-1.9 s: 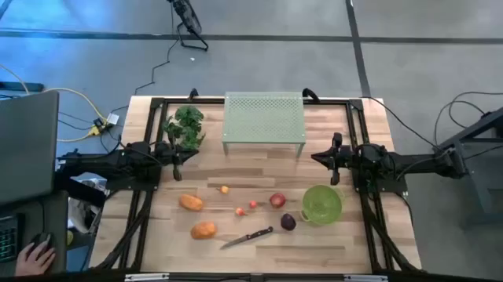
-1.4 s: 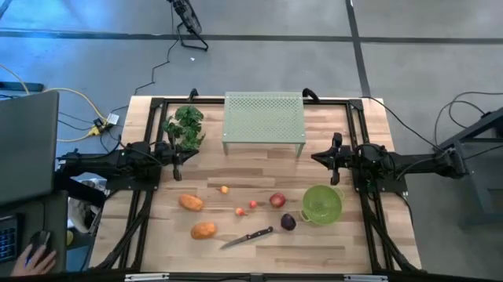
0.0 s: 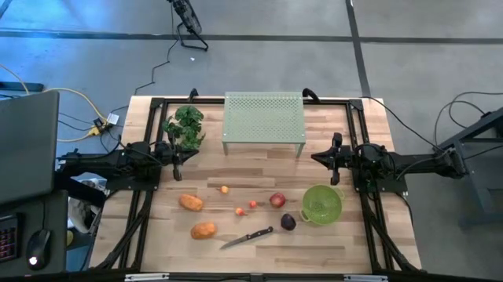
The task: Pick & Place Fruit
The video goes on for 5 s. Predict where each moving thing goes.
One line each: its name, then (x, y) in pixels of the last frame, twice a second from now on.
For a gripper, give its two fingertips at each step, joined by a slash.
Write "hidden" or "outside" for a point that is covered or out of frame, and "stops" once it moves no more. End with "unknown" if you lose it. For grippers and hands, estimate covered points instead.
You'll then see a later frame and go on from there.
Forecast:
robot's right gripper: (311, 156)/(311, 156) (311, 156)/(311, 156) (311, 156)/(311, 156) (311, 156)/(311, 156) (311, 156)/(311, 156) (311, 156)/(311, 156) (311, 156)/(311, 156) (311, 156)/(311, 156) (311, 156)/(311, 155) (313, 155)/(313, 154) (328, 142)/(328, 142)

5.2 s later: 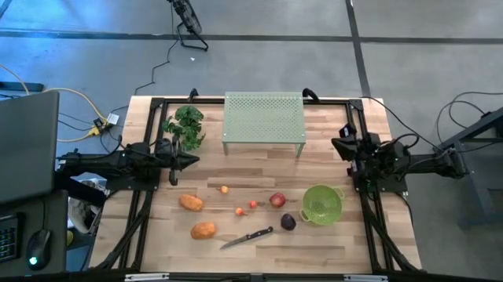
robot's right gripper: (332, 140)/(332, 140) (333, 142)/(331, 135) (326, 142)/(325, 135) (320, 147)/(320, 140) (314, 157)/(314, 149) (314, 178)/(314, 170) (314, 187)/(313, 180) (314, 188)/(313, 180) (315, 189)/(314, 182) (316, 191)/(315, 185) (315, 188)/(315, 187)

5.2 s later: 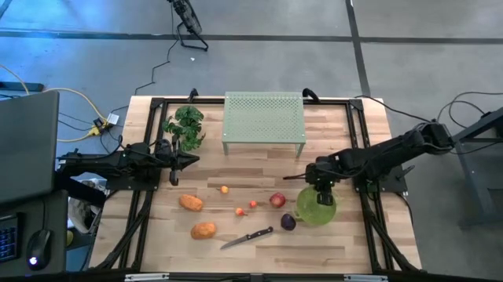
green colander bowl: (316, 205) (314, 203) (311, 199) (306, 193) (298, 179) (293, 143) (290, 109) (291, 99) (292, 104) (289, 104) (285, 111)
robot's right gripper: (315, 187)/(315, 187) (316, 187)/(316, 187) (316, 185)/(316, 185) (312, 178)/(312, 178) (302, 163)/(302, 163) (298, 131)/(298, 131) (304, 96)/(304, 96) (307, 96)/(307, 96) (303, 106)/(303, 106) (305, 100)/(305, 100) (298, 110)/(298, 110)

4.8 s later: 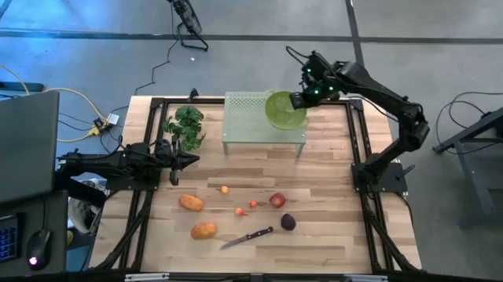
robot's left gripper: (199, 158)/(199, 158) (199, 158)/(199, 158) (199, 158)/(199, 158) (199, 158)/(199, 158) (199, 158)/(199, 158) (199, 158)/(199, 158) (199, 158)/(199, 158) (199, 157)/(199, 158) (198, 151)/(198, 162) (199, 147)/(198, 161) (209, 154)/(209, 168)
robot's right gripper: (300, 107)/(300, 107) (299, 108)/(299, 108) (300, 107)/(300, 107) (300, 109)/(301, 109) (299, 109)/(303, 107) (297, 105)/(303, 104) (307, 97)/(312, 95) (321, 110)/(326, 106) (320, 133)/(324, 128) (307, 156)/(310, 150) (303, 168)/(305, 162)

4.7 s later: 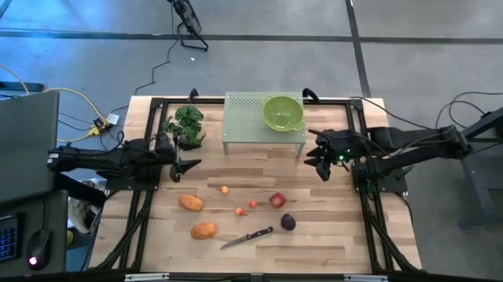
small yellow cherry: (224, 190) (224, 190) (224, 190) (224, 190) hidden hidden hidden hidden hidden (251, 174) (258, 169)
robot's left gripper: (203, 147)/(203, 161) (212, 159)/(212, 173) (218, 174)/(217, 188) (221, 183)/(219, 198) (226, 186)/(224, 200) (227, 185)/(225, 199) (227, 185)/(224, 199) (226, 188)/(225, 195) (230, 190)/(229, 195) (248, 180)/(248, 186) (261, 166)/(261, 171)
robot's right gripper: (304, 161)/(306, 156) (304, 170)/(306, 165) (302, 175)/(305, 170) (297, 177)/(299, 172) stops

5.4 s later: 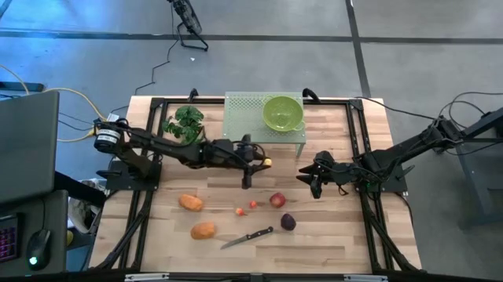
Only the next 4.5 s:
small yellow cherry: (267, 162) (270, 141) (270, 115) (268, 98) (266, 92) (273, 105) (274, 108) (275, 111) stops
robot's left gripper: (271, 160)/(271, 166) (274, 135)/(275, 141) (272, 111)/(274, 117) (269, 95)/(272, 100) (269, 91)/(271, 96) (275, 104)/(277, 108) (274, 109)/(275, 113) (276, 112)/(277, 117) stops

